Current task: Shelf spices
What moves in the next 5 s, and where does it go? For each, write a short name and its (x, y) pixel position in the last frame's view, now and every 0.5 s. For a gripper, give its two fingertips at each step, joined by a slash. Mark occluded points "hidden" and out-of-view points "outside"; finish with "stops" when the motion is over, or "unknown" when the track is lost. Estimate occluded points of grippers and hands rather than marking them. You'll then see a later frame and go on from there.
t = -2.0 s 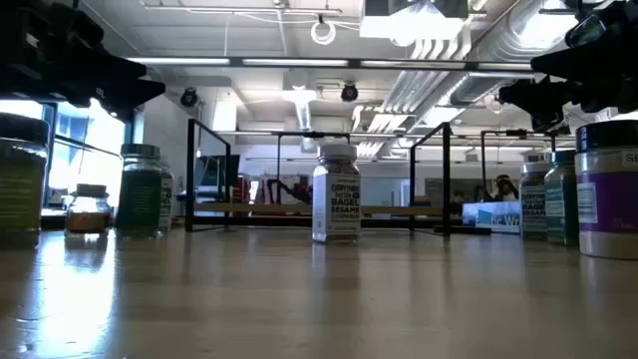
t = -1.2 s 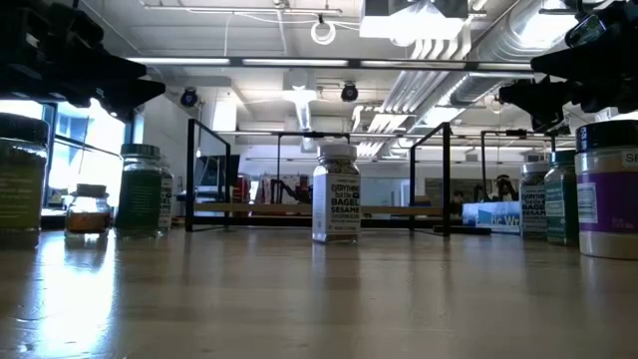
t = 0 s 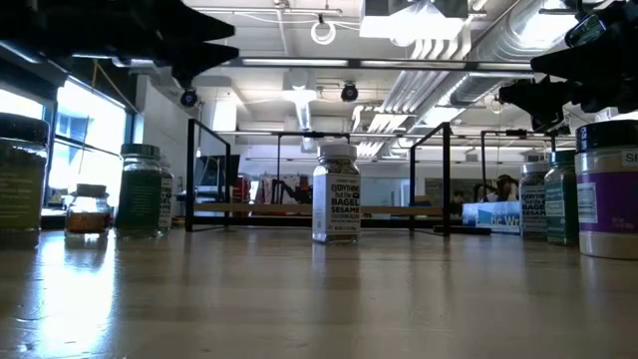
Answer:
white-capped bagel seasoning jar: (336, 193) (336, 193) (336, 193) (336, 193) (335, 170) (333, 147) (322, 137) (300, 155) (289, 173) (286, 179) (284, 179)
robot's left gripper: (247, 53)/(243, 33) (324, 98)/(328, 94) (334, 124)/(347, 119) (329, 154)/(353, 148) (339, 159)/(362, 152) (345, 147)/(357, 142) (326, 104)/(327, 98) (304, 133)/(304, 130) (301, 159)/(303, 155) (295, 155)/(298, 153) (288, 138)/(296, 140)

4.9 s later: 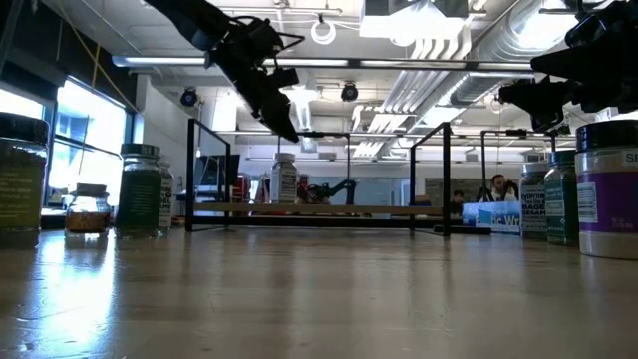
robot's left gripper: (291, 139)/(297, 141) (283, 152)/(294, 153) (282, 152)/(294, 152) (283, 139)/(294, 138) (288, 150)/(293, 150) (283, 154)/(284, 155) (276, 154)/(277, 155) (278, 138)/(281, 139) (272, 119)/(267, 117) (184, 106)/(184, 100) (141, 145)/(157, 145)

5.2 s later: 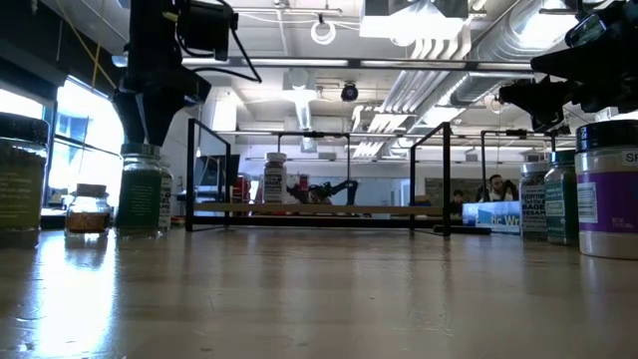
white-capped bagel seasoning jar: (155, 192) (159, 192) (159, 192) (159, 192) (157, 192) (151, 167) (178, 109) (240, 111) (262, 158) (267, 161) (271, 163)
robot's left gripper: (139, 153)/(156, 153) (146, 148)/(165, 145) (144, 162)/(165, 158) (150, 164)/(168, 160) (150, 163)/(164, 160) (146, 143)/(155, 139) (177, 68)/(183, 55) (259, 92)/(255, 84) (271, 136)/(258, 133) (279, 139)/(269, 138) (277, 141)/(269, 139)

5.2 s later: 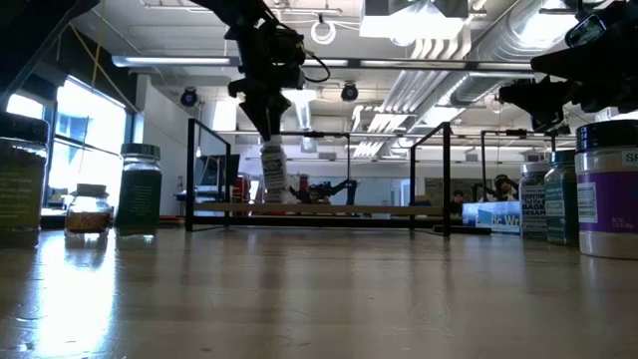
white-capped bagel seasoning jar: (273, 164) (267, 172) (265, 176) (266, 176) stops
robot's left gripper: (275, 143)/(268, 142) (273, 154)/(263, 152) (272, 155)/(261, 154) (273, 154)/(262, 153) (279, 137)/(270, 137) (244, 153)/(241, 153) (251, 160)/(249, 161) (255, 160)/(253, 161) stops

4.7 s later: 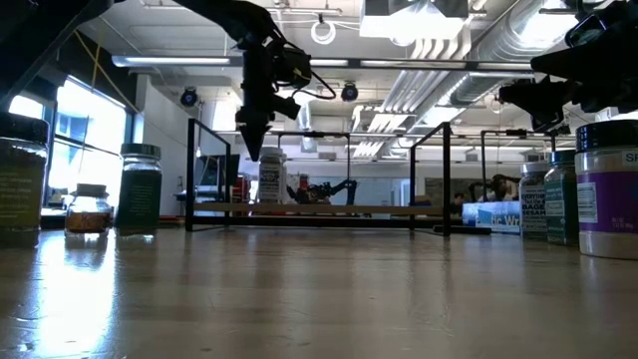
robot's left gripper: (256, 159)/(255, 161) (257, 159)/(256, 161) (257, 159)/(256, 161) (249, 147)/(248, 148) (239, 101)/(239, 99) (193, 86)/(189, 80) (98, 104)/(73, 78) outside outside outside outside

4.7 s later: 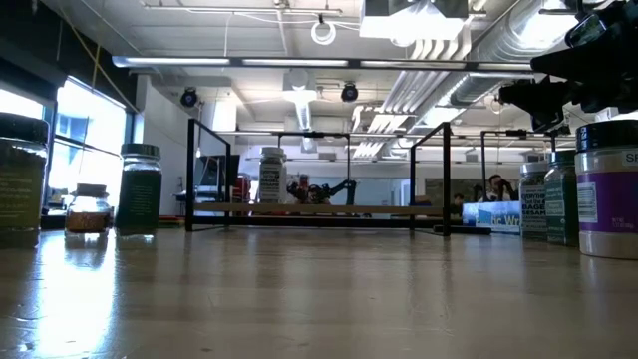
white-capped bagel seasoning jar: hidden hidden (105, 165) (149, 172) (222, 184) (251, 188) stops
robot's left gripper: outside outside (10, 115)/outside (246, 147)/(217, 145) (272, 151)/(240, 145) (244, 78)/(240, 72) (195, 76)/(202, 66) (193, 58)/(202, 47) (175, 29)/(179, 8) (168, 29)/(170, 12) (167, 30)/(169, 14)
robot's right gripper: (531, 66)/(500, 92) (531, 66)/(500, 92) (531, 66)/(500, 92) (531, 66)/(500, 92) (531, 66)/(500, 92) (531, 66)/(500, 92) outside/(492, 41) (362, 13)/(363, 49) outside/(273, 29) (295, 115)/(277, 122) (291, 200)/(271, 205)

